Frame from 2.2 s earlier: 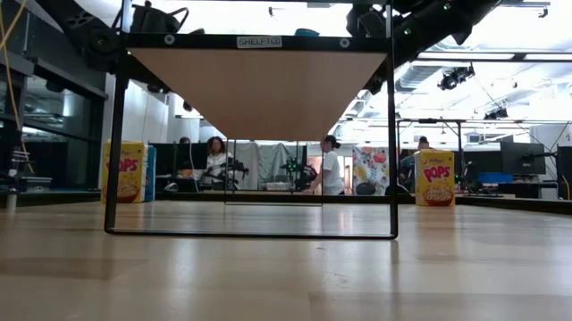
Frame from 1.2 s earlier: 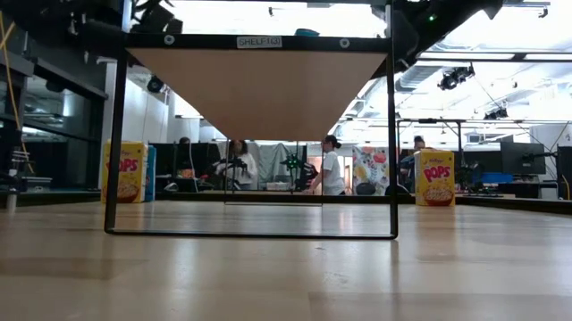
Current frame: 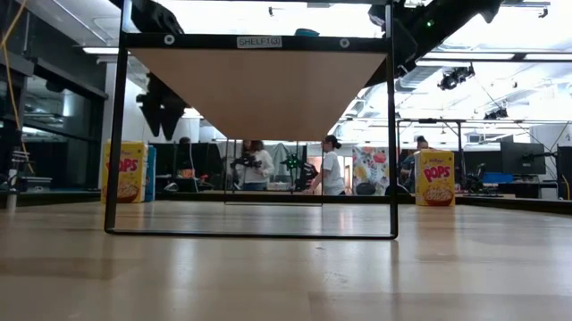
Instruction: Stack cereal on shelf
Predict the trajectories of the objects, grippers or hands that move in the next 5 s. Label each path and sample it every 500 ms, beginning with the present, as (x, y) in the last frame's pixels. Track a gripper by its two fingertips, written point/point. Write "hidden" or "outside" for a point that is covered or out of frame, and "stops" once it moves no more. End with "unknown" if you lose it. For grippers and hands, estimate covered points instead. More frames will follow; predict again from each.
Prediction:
blue cereal box: (139, 173) (139, 173) (139, 173) (139, 173) (140, 172) (148, 158) hidden hidden (229, 40) (228, 47) (245, 53)
yellow Pops cereal box: (124, 172) (124, 172) (124, 172) (121, 172) (113, 171) stops
robot's left gripper: (158, 124)/(169, 128) (148, 127)/(157, 130) (145, 139)/(154, 141) (144, 140)/(153, 142) (140, 148)/(146, 151) (151, 137)/(154, 138) (188, 71)/(191, 70) outside (235, 26)/(234, 24) (240, 36)/(238, 33) (244, 36)/(239, 32)

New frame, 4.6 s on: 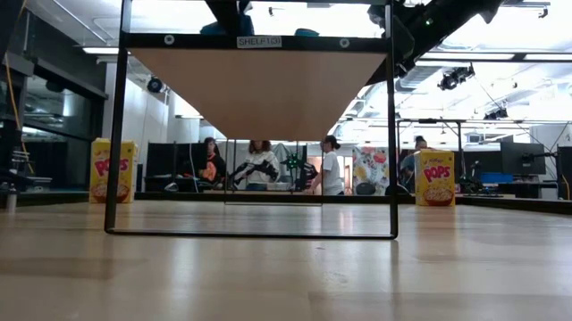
blue cereal box: (229, 47) (249, 54) (247, 58) (247, 58) (247, 58) hidden hidden (257, 59) stops
robot's left gripper: (241, 36)/(238, 33) (242, 37)/(237, 33) (228, 20)/(228, 16) outside (238, 11)/(238, 11) (247, 57)/(247, 57) (236, 62)/(236, 62) (229, 67)/(229, 67) (238, 84)/(238, 84) (242, 83)/(242, 83) (213, 29)/(213, 29)
robot's right gripper: (351, 87)/(351, 87) (351, 87)/(351, 87) (351, 87)/(351, 87) (352, 89)/(352, 89) (352, 88)/(352, 88) (352, 87)/(352, 87) (352, 88)/(352, 88) (352, 88)/(352, 88) (352, 88)/(352, 88) (352, 88)/(352, 88) (366, 85)/(366, 85)

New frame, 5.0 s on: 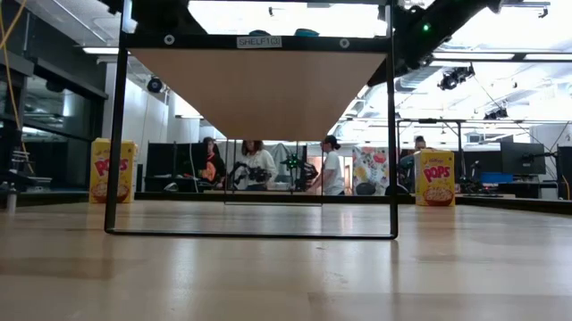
yellow Pops cereal box: (435, 177) (435, 177) (435, 177) (436, 177) (437, 177) (438, 167) (441, 144) (443, 122) (453, 82) (392, 2) (344, 4)
robot's right gripper: (369, 84)/(369, 84) (401, 106)/(411, 102) (424, 139)/(431, 133) (434, 150)/(435, 145) (433, 162)/(433, 156) (436, 163)/(436, 160) (450, 156)/(450, 156) (438, 119)/(438, 121) (458, 65)/(457, 71) outside outside/(358, 5)

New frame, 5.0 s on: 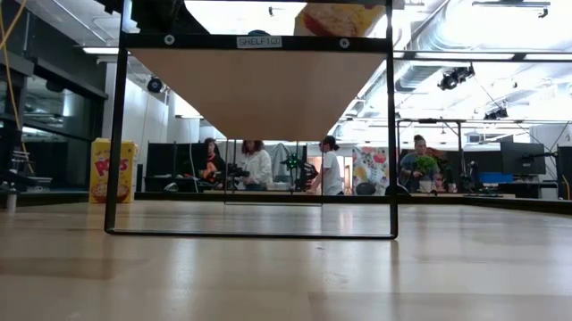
yellow Pops cereal box: (344, 4) (338, 10) (332, 18) (328, 27) (327, 34) (329, 38) stops
robot's right gripper: outside/(357, 4) outside/(355, 8) outside/(343, 10) (344, 5)/(342, 18) (338, 7)/(336, 21) outside/(328, 22) outside/(321, 5) outside outside outside outside

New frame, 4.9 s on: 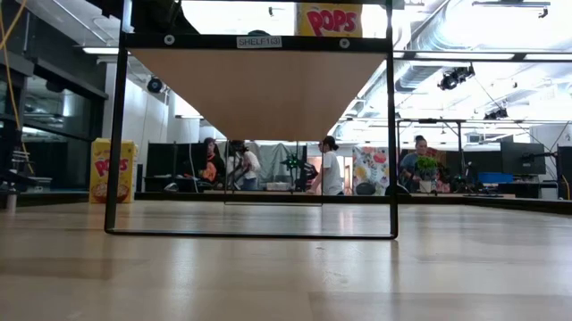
yellow Pops cereal box: (329, 38) (329, 38) (329, 38) (329, 38) (329, 38) (329, 38) (329, 38) (319, 38) (299, 38) stops
robot's left gripper: (210, 34)/(210, 34) (210, 35)/(210, 35) (212, 29)/(212, 29) (212, 29)/(212, 29) (213, 29)/(213, 29) (215, 24)/(215, 24) (215, 24)/(215, 24) (215, 24)/(215, 24) (215, 24)/(215, 24) (218, 17)/(218, 17) (252, 32)/(252, 32)
robot's right gripper: outside outside/(396, 7) (450, 15)/(445, 35) (398, 78)/(398, 79) (360, 82)/(360, 82) (381, 90)/(381, 90) (365, 57)/(365, 57) (355, 60)/(355, 60) (328, 51)/(328, 51) (342, 29)/(342, 29) (345, 57)/(345, 57)

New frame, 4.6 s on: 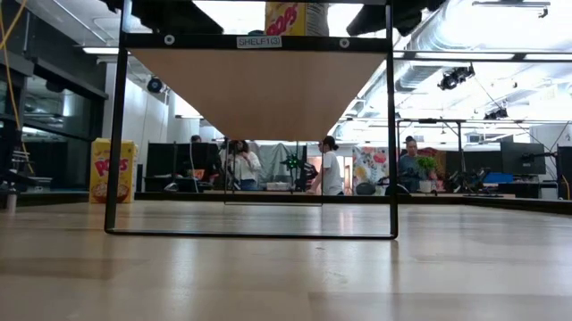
robot's left gripper: (223, 19)/(223, 19) (254, 31)/(254, 31) (266, 47)/(266, 47) (277, 41)/(277, 41) (285, 47)/(285, 47) (221, 19)/(221, 19) (192, 12)/(192, 12) (198, 20)/(198, 20) (179, 34)/(184, 34) (131, 95)/(147, 100) (125, 117)/(141, 121)
robot's right gripper: (348, 39)/(348, 39) (344, 58)/(344, 58) (332, 67)/(332, 67) (333, 67)/(333, 67) (331, 66)/(331, 66) (373, 74)/(373, 75) (442, 91)/(442, 91) (443, 89)/(443, 89) (441, 92)/(441, 92) stops

